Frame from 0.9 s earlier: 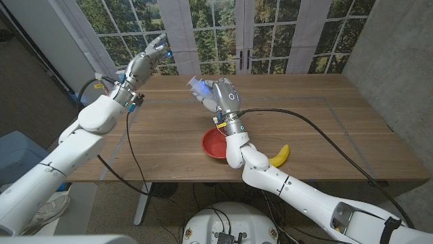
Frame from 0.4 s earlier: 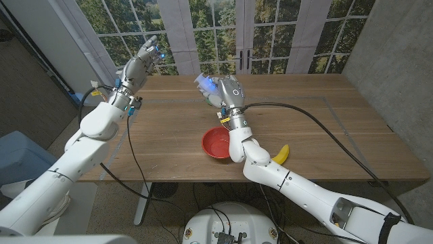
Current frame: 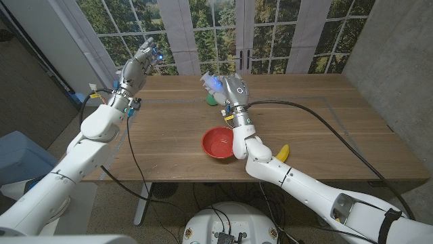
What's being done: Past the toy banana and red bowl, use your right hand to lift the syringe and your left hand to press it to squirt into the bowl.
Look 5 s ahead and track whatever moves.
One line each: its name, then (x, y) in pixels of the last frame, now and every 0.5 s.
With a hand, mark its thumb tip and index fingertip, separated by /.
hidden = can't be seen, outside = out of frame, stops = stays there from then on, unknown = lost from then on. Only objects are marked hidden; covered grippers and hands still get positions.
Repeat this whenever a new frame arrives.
clear plastic syringe: (221, 90) (227, 91) (234, 95) (242, 101) (249, 106) (252, 109) (255, 111) stops
left robot hand: (161, 57)/(156, 49) (160, 58)/(155, 50) (161, 59)/(155, 51) (162, 60)/(156, 52) (164, 60)/(158, 53) (165, 60)/(159, 53) (166, 60)/(160, 53) (167, 60)/(161, 53) stops
right robot hand: (206, 87)/(219, 77) (212, 87)/(226, 77) (221, 90)/(233, 81) (229, 96)/(240, 87) (237, 102)/(247, 91) (240, 106)/(249, 95) (242, 108)/(251, 97) (243, 105)/(254, 98) (244, 103)/(256, 96) (243, 100)/(258, 91) (241, 89)/(256, 84)

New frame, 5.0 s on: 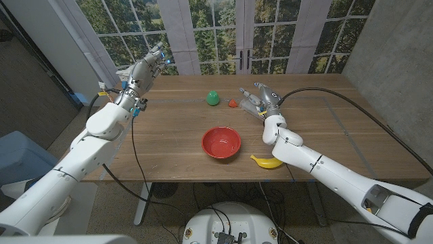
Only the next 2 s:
right robot hand: (241, 89)/(256, 84) (244, 77)/(253, 75) (252, 72)/(252, 67) (259, 79)/(259, 66) (262, 77)/(264, 66)

